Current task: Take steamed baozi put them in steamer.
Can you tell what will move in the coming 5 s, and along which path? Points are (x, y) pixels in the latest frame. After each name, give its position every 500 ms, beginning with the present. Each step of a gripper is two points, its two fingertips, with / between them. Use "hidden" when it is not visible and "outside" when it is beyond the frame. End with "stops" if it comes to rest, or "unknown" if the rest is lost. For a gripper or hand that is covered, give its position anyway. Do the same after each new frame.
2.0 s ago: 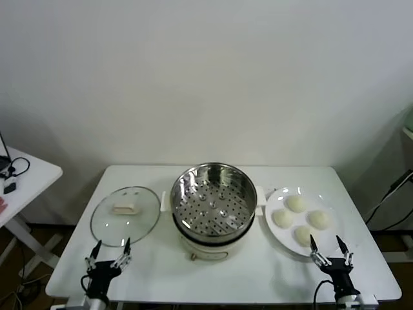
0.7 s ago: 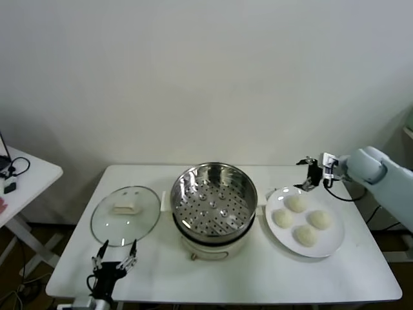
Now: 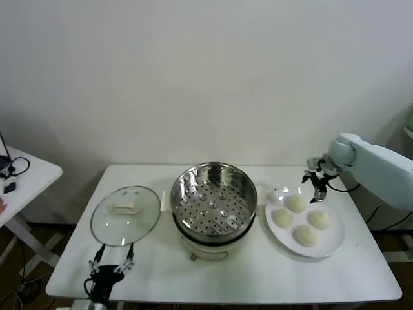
white baozi: (296, 203) (296, 203) (295, 203) (294, 203) (293, 188) (265, 161) (224, 160) (216, 175) (212, 185) stops
robot's right gripper: (301, 185)/(308, 206) (295, 191)/(302, 211) (294, 192)/(300, 211) (293, 196)/(298, 211) (289, 181)/(296, 195) (251, 147)/(264, 160) (214, 158)/(231, 164) (208, 175)/(224, 178) (204, 183)/(220, 186) (205, 177)/(229, 184) (261, 165)/(280, 182)

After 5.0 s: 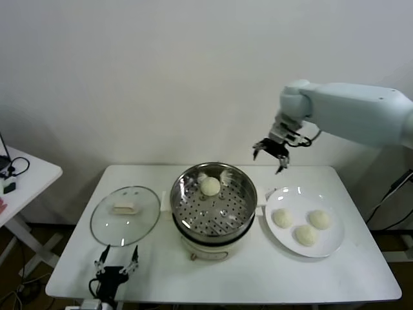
white baozi: (283, 218) (283, 218) (283, 218) (283, 218) (285, 212) (269, 175) (215, 180) (197, 200) (196, 202) (194, 203) (193, 204)
robot's right gripper: (261, 165)/(280, 182) (282, 193)/(291, 216) (285, 204)/(290, 226) (283, 210)/(286, 228) (286, 203)/(288, 218) (265, 166)/(268, 183) (215, 176)/(216, 194) (198, 193)/(199, 210) (195, 191)/(197, 214) (240, 177)/(245, 201) (299, 202)/(307, 227)

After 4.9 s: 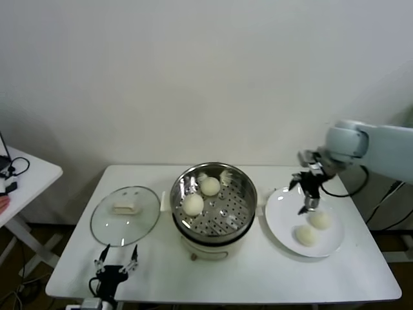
white baozi: (306, 235) (306, 235) (306, 235) (305, 230) (289, 205) (273, 180) (243, 185) (221, 211) (216, 222) stops
robot's right gripper: (292, 195)/(300, 219) (312, 220)/(320, 244) (310, 224)/(316, 248) (306, 225)/(311, 247) (304, 223)/(308, 241) (287, 175)/(294, 193) (228, 174)/(246, 190) (209, 211)/(229, 218) (204, 220)/(225, 224) (202, 213)/(228, 219) (253, 182)/(275, 200)

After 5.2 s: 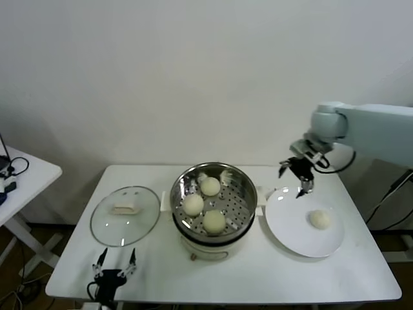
white baozi: (319, 219) (319, 219) (319, 219) (319, 219) (316, 216) (305, 187) (264, 180) (241, 190) (234, 198) stops
robot's right gripper: (279, 179)/(296, 200) (313, 192)/(322, 214) (321, 206)/(329, 227) (317, 209)/(324, 230) (316, 209)/(321, 225) (303, 182)/(309, 198) (262, 166)/(268, 184) (238, 185)/(245, 203) (232, 192)/(238, 209) (230, 187)/(237, 211) (242, 153)/(240, 177)

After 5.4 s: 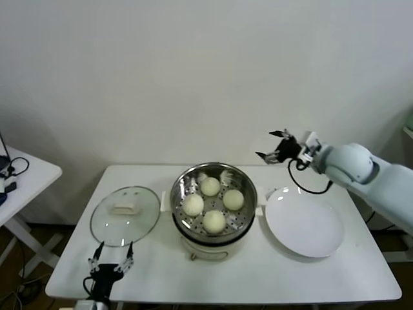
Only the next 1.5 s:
robot's right gripper: (268, 134)/(253, 154) (288, 139)/(265, 151) (325, 215)/(298, 218) (335, 241)/(307, 240)

